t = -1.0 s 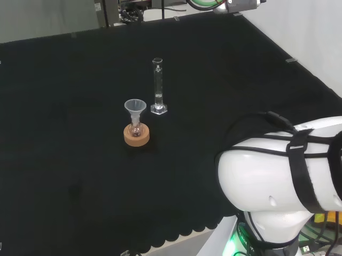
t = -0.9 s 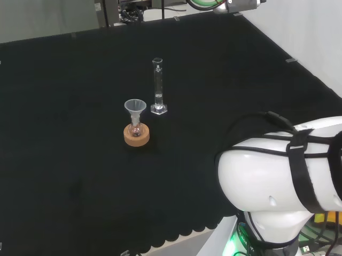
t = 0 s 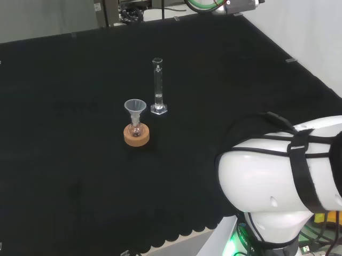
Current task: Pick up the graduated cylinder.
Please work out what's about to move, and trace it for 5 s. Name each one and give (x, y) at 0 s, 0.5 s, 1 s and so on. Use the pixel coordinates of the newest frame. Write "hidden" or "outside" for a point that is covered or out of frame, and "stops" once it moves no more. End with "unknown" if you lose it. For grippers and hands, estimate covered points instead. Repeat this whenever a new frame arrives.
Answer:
robot's hand: outside outside (192, 9) (185, 43) (180, 58) (173, 57) (175, 75) (171, 78) (168, 82) (158, 82) (155, 83)

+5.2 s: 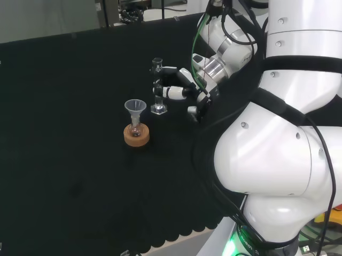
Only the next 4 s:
clear graduated cylinder: (158, 87) (158, 87) (158, 87) (158, 87) (158, 87) (159, 88) (161, 83) (162, 77) (164, 71)
robot's hand: (154, 84) (152, 84) (151, 85) (151, 85) (151, 85) (152, 86) (156, 85) (155, 77) (157, 73)

